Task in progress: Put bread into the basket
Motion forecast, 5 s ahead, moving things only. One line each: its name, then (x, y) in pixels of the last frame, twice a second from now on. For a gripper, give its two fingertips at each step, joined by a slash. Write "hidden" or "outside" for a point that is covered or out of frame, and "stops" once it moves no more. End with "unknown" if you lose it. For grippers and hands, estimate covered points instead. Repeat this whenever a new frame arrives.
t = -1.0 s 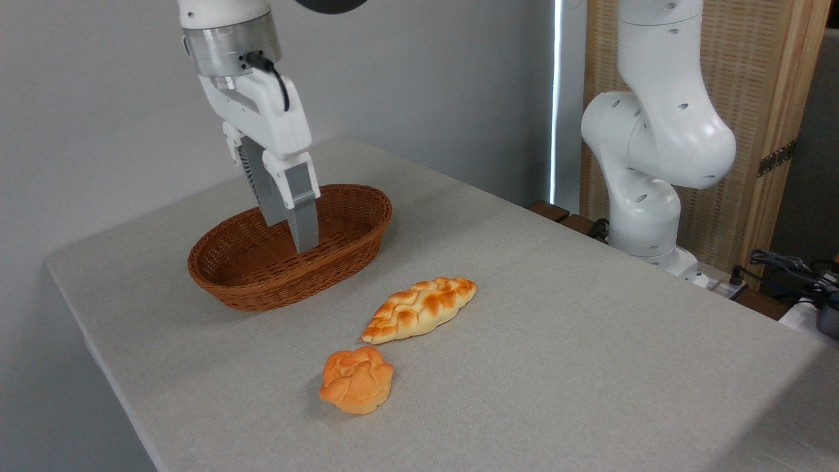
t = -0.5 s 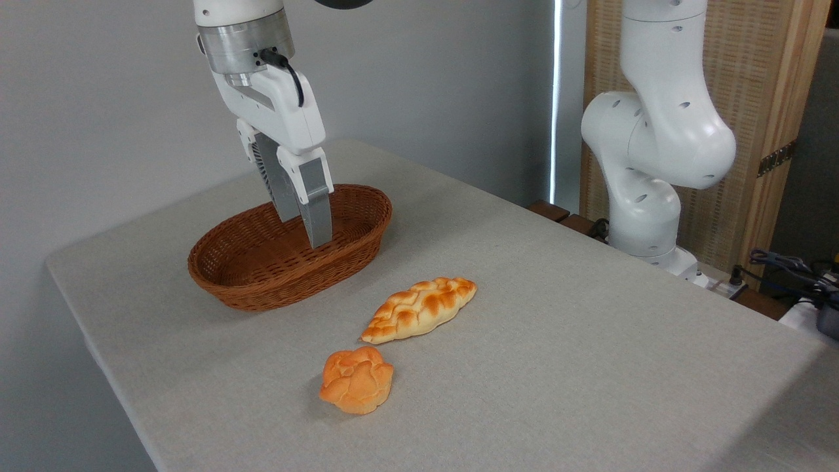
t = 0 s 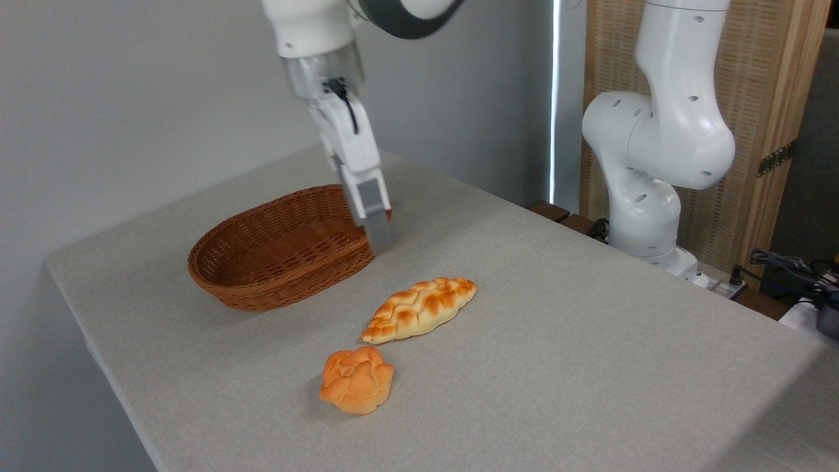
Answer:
long braided bread: (419, 309) (419, 309) (419, 309) (419, 309) (401, 295) (329, 238) (282, 242) (267, 246) (268, 251) (274, 257) (274, 257)
robot gripper: (383, 252)/(361, 226) (426, 294)/(397, 266) (431, 315)/(401, 285) (434, 320)/(407, 293) (413, 300)/(392, 280) (343, 238)/(321, 220) (298, 242)/(273, 222) (291, 241)/(261, 219) (306, 233)/(273, 208) (328, 230)/(293, 205) (328, 251)/(288, 224)

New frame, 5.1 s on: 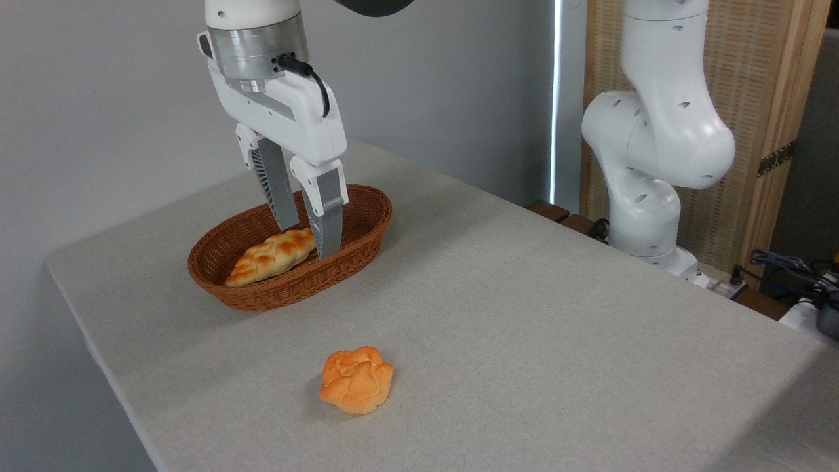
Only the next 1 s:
robot gripper: (328, 256)/(287, 228) (342, 246)/(300, 223) (355, 235)/(305, 210)

